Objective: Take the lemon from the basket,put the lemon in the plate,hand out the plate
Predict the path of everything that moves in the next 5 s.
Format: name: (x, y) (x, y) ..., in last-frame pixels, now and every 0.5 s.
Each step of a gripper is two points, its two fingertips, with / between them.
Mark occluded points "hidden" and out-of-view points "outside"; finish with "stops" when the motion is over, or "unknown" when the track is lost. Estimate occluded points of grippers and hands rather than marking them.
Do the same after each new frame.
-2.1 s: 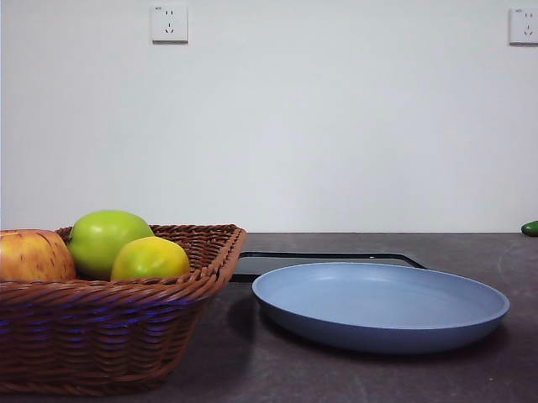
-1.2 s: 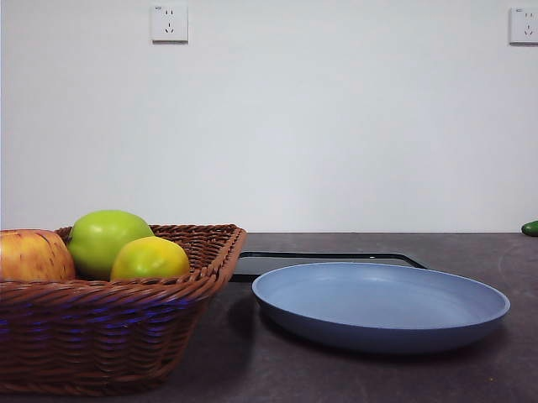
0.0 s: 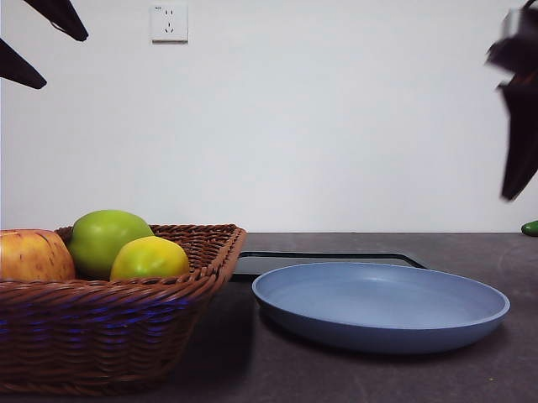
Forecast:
yellow-green lemon: (150, 269) (150, 269) (150, 269) (150, 269) (146, 265) (142, 251) (316, 53) (359, 157) (365, 181) (362, 210) (347, 235)
blue plate: (381, 307) (381, 306) (388, 275) (405, 170) (406, 163) (407, 167) (385, 207) (363, 191) (367, 208) (364, 226) (348, 249)
left gripper: (44, 85)/(85, 38) (54, 82)/(96, 31) (64, 98)/(109, 49) (98, 191)/(157, 152) (118, 249)/(184, 231) (108, 246)/(177, 250) (289, 80)/(352, 36) (322, 175)/(399, 152) (328, 181)/(401, 149) outside outside
right gripper: (507, 199)/(536, 210) (461, 288)/(503, 298) (478, 260)/(489, 262) (496, 162)/(507, 167) (499, 155)/(510, 161) (501, 159)/(512, 164) (481, 195)/(491, 198) (464, 187)/(473, 190) (462, 197)/(470, 200) (441, 217)/(449, 220) (415, 244)/(422, 248)

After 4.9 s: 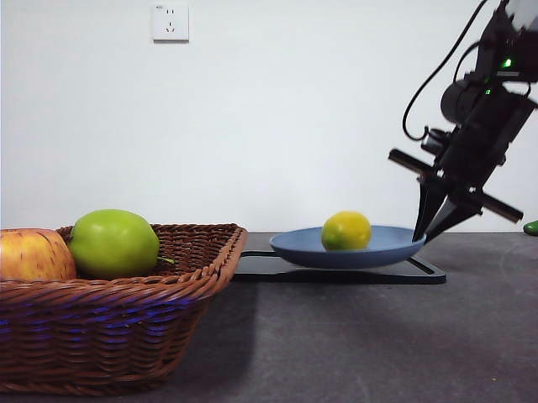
left gripper: outside outside outside outside (177, 25)/(211, 0) (111, 12)/(138, 0) (77, 11)/(104, 0) outside outside outside outside
right gripper: (415, 242)/(422, 244) (413, 253)/(424, 259) (429, 212)/(449, 220) (471, 93)/(481, 92) outside (501, 64)/(505, 71) stops

